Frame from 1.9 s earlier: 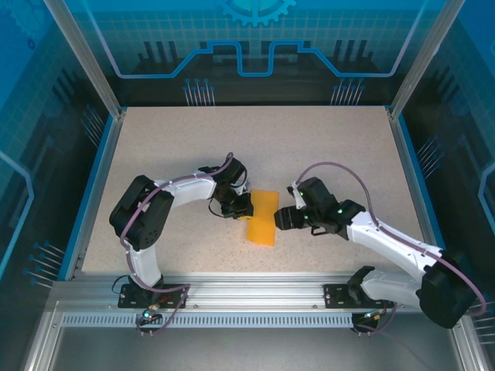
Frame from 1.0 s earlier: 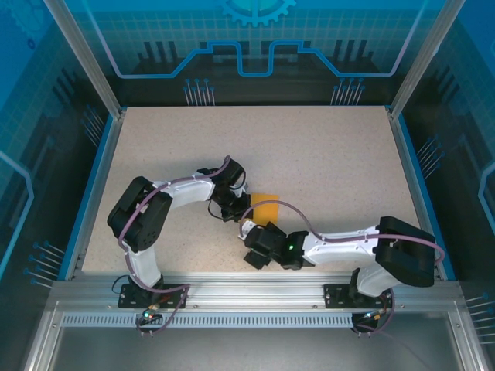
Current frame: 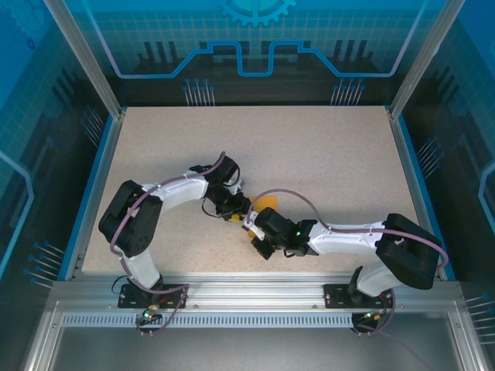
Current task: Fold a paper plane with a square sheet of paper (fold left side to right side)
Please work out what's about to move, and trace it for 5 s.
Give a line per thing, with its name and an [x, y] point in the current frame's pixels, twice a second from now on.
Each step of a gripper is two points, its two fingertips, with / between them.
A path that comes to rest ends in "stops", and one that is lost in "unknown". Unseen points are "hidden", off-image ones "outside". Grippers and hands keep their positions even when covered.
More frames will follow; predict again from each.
robot's left gripper: [242, 219]/[251, 217] [253, 209]/[255, 208] [261, 216]/[262, 216] stops
robot's right gripper: [255, 240]/[255, 240] [254, 241]/[254, 241] [255, 238]/[255, 238] [261, 232]/[261, 232] [266, 229]/[266, 229] stops

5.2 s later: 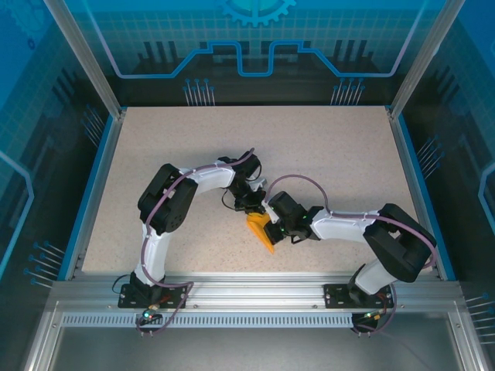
robot's left gripper: [261, 217]/[262, 217] [261, 217]/[262, 217] [257, 200]/[262, 200] [243, 213]/[245, 213] [259, 227]/[260, 227] [255, 232]/[256, 232] stops
robot's right gripper: [268, 230]/[268, 230] [267, 231]/[267, 231] [267, 231]/[267, 231] [267, 231]/[267, 231] [267, 231]/[267, 231] [268, 231]/[268, 231] [267, 231]/[270, 230] [272, 224]/[275, 224] [265, 240]/[265, 240] [260, 242]/[260, 242] [262, 244]/[262, 244]

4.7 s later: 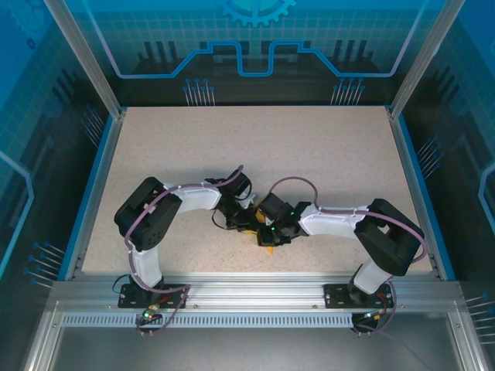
robot's left gripper: [255, 233]/[255, 233] [255, 232]/[255, 232] [255, 232]/[255, 232] [255, 232]/[255, 232] [255, 232]/[255, 232] [255, 232]/[255, 232] [252, 226]/[254, 226] [257, 236]/[257, 236] [261, 241]/[261, 241] stops
robot's right gripper: [261, 243]/[261, 243] [263, 244]/[263, 244] [269, 248]/[269, 248] [274, 253]/[274, 253] [272, 243]/[272, 243] [269, 247]/[269, 247] stops

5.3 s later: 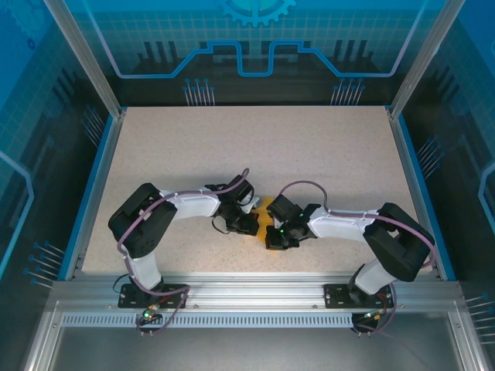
robot's left gripper: [255, 234]/[255, 234] [242, 222]/[243, 222] [236, 210]/[242, 211] [227, 220]/[241, 216] [239, 228]/[251, 222] [249, 224]/[255, 221] [255, 218]/[257, 216] [255, 219]/[257, 218] [241, 216]/[251, 210] [237, 217]/[245, 212] [251, 224]/[259, 220]
robot's right gripper: [270, 247]/[270, 247] [270, 247]/[270, 247] [268, 245]/[271, 245] [274, 224]/[286, 222] [276, 227]/[287, 224] [274, 232]/[286, 227] [262, 241]/[273, 234] [262, 238]/[269, 234] [266, 239]/[266, 239] stops

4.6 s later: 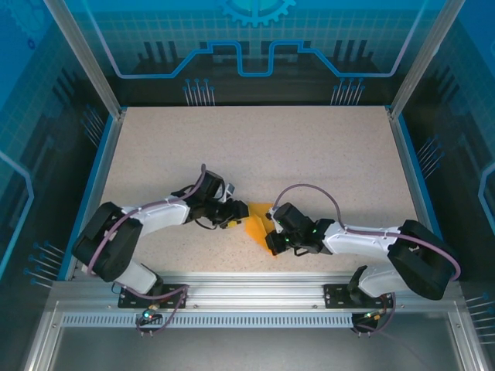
robot's left gripper: [240, 222]/[249, 217] [252, 224]/[261, 220] stops
robot's right gripper: [268, 241]/[268, 241] [268, 241]/[268, 241] [268, 241]/[269, 241] [266, 240]/[270, 239] [270, 226]/[276, 226] [266, 229]/[270, 230] [266, 229]/[267, 230] [271, 230]/[271, 231] stops

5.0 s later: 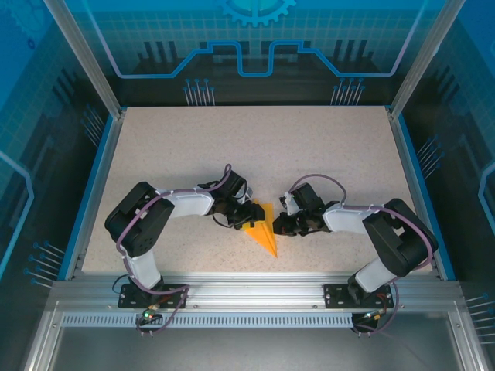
robot's left gripper: [253, 226]/[263, 222] [252, 226]/[263, 222] [252, 226]/[263, 222] [252, 226]/[263, 222] [252, 226]/[263, 222] [252, 226]/[263, 222] [252, 226]/[263, 222] [248, 227]/[261, 223] [256, 217]/[260, 216] [262, 221]/[263, 220] [262, 224]/[262, 224]

